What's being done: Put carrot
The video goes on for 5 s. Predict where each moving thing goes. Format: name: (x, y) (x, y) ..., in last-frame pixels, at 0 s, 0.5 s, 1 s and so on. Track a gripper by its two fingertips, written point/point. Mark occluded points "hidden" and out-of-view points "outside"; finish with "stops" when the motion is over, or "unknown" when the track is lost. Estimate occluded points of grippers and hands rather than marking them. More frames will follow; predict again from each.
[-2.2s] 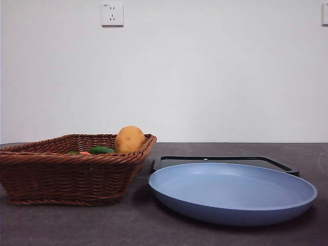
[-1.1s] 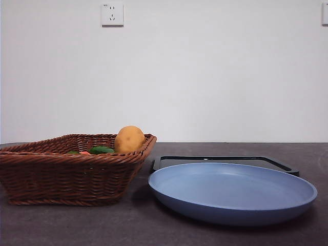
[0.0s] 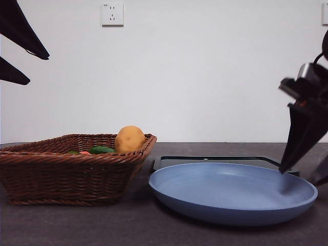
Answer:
blue plate: (233, 194) (236, 187) (243, 118) (243, 117) (245, 122) (244, 129) (243, 139) (244, 146) (233, 149) (222, 152) (227, 158)
carrot with green leaves: (79, 160) (79, 160) (79, 160) (79, 160) (77, 160) (124, 71) (189, 84) (230, 125) (232, 132) (223, 141) (227, 147)
left gripper: (29, 81)/(48, 57) (31, 85)/(56, 51) (47, 129)/(85, 106) (57, 161)/(94, 156) (71, 162)/(90, 158) outside (211, 122)/(237, 118) (208, 97)/(237, 77) outside outside outside
right gripper: (281, 173)/(309, 185) (301, 185)/(307, 189) (313, 120)/(318, 126) (314, 118)/(319, 124) (316, 120)/(321, 126) (313, 127)/(318, 132) (313, 135)/(318, 140) (318, 141)/(322, 146) (293, 144)/(297, 147) (261, 147)/(269, 149) (262, 129)/(277, 135)

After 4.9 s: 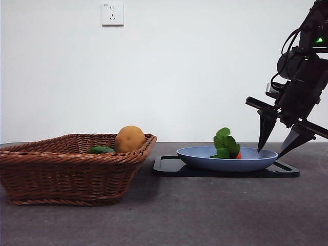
left gripper: outside outside (69, 32)/(72, 30) (8, 37)/(10, 35) outside outside outside outside outside outside outside
right gripper: (258, 152)/(276, 159) (270, 78)/(280, 81) (279, 40)/(282, 42) (301, 48)/(303, 51) (301, 51)/(303, 55) stops

